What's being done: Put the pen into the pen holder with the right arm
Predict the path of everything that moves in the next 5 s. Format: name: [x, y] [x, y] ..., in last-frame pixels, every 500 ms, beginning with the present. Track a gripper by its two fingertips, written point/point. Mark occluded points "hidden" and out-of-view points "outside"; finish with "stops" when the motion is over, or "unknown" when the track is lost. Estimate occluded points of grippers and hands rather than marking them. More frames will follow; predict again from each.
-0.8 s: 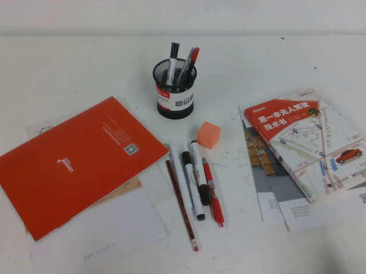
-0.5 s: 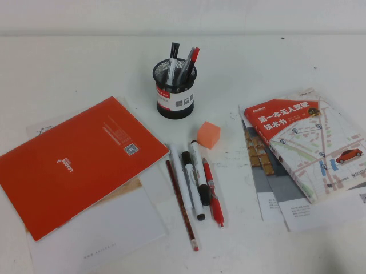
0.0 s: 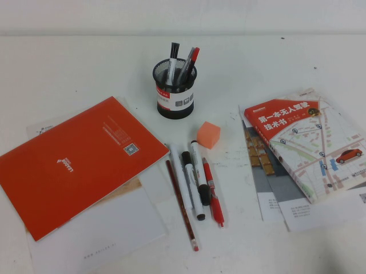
red pen: [213, 192] [213, 192] [213, 192] [213, 192] [213, 192] [213, 192] [213, 192] [213, 192] [213, 191] [214, 189] [200, 134]
robot's right gripper: outside outside outside outside [365, 217]/[365, 217] [278, 186]/[278, 186] [208, 173]/[209, 172] [208, 171]/[223, 164] [207, 175]/[221, 170] [205, 182]/[212, 180] [197, 125]/[202, 124]

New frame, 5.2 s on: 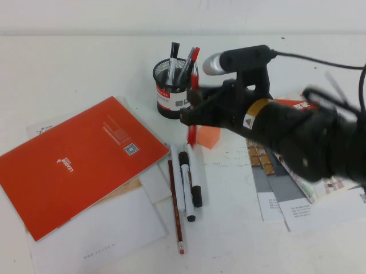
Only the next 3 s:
red pen: [193, 106] [182, 33] [180, 70] stops
robot's right gripper: [191, 94]/[196, 93] [180, 23]/[184, 22] [171, 37]/[191, 33] outside [284, 74]/[284, 74] outside outside

